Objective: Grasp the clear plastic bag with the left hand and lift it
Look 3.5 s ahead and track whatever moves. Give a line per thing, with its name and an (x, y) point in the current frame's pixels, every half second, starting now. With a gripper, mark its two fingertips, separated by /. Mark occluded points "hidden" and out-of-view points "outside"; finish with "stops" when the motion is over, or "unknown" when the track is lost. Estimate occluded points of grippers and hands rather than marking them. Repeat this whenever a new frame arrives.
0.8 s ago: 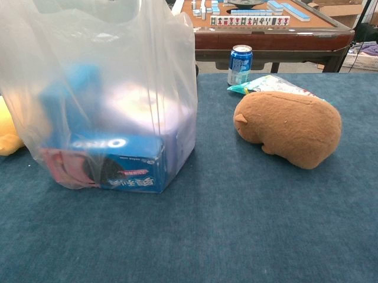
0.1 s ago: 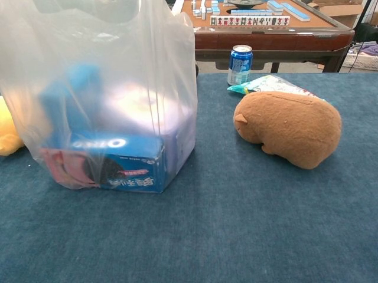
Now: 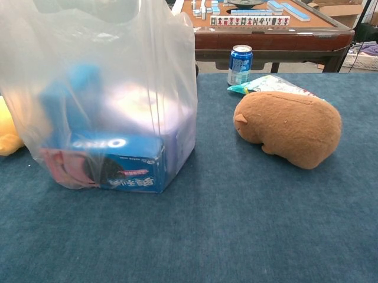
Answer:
clear plastic bag with snack boxes: (105, 90) (105, 90) (106, 90) (110, 92) (118, 96) (123, 101) (132, 102) (139, 98)
left gripper: outside outside outside outside (116, 8)/(113, 6) (169, 3)/(166, 2) (203, 11)/(201, 9) outside

